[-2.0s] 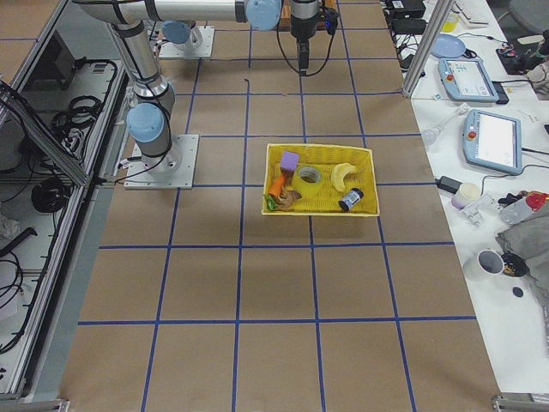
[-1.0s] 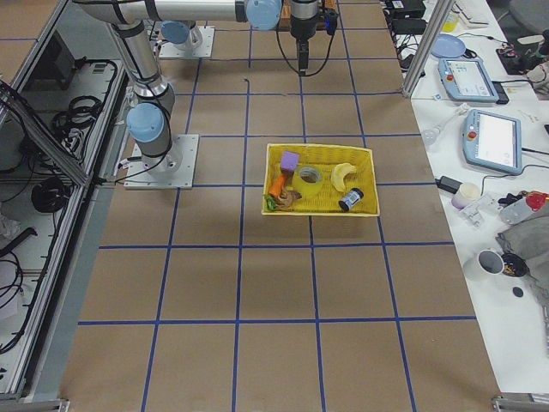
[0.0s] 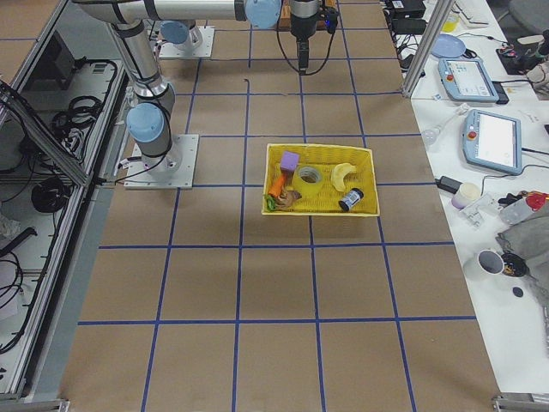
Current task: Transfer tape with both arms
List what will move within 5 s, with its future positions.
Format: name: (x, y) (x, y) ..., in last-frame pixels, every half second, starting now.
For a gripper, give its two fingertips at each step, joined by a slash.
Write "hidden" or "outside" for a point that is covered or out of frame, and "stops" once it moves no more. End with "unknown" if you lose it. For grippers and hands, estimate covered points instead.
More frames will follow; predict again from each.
yellow tape roll: (308, 180) (308, 180) (308, 180) (308, 180) (308, 180) (308, 180) (309, 168) (313, 136) (317, 105) (316, 84) (309, 87)
right gripper: (303, 75)/(303, 69) (303, 75)/(303, 69) (307, 90)/(309, 84) (318, 146)/(325, 139) (319, 164)/(322, 158) (318, 178)/(317, 173) (319, 174)/(316, 170) (321, 143)/(319, 138) (322, 111)/(323, 107) (320, 90)/(322, 86) (314, 90)/(314, 86)

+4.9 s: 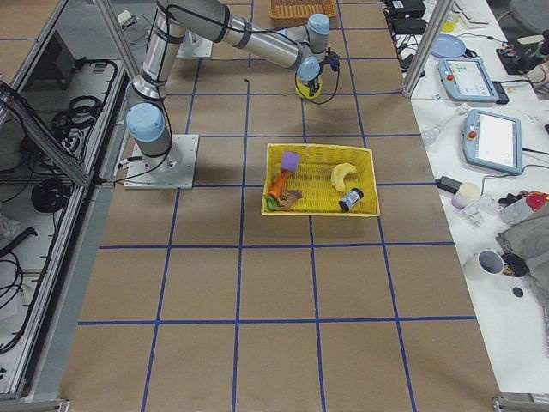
yellow tape roll: (309, 87) (309, 88) (309, 88) (309, 88) (309, 88) (309, 88) (309, 88) (309, 80) (309, 75) hidden hidden
right gripper: (313, 92)/(314, 88) (316, 83)/(317, 77) (316, 75)/(317, 68) (311, 66)/(312, 60) (308, 63)/(309, 57) stops
left gripper: outside outside outside outside outside outside (308, 86)/(307, 79) (308, 77)/(308, 72) (309, 70)/(309, 67) outside outside

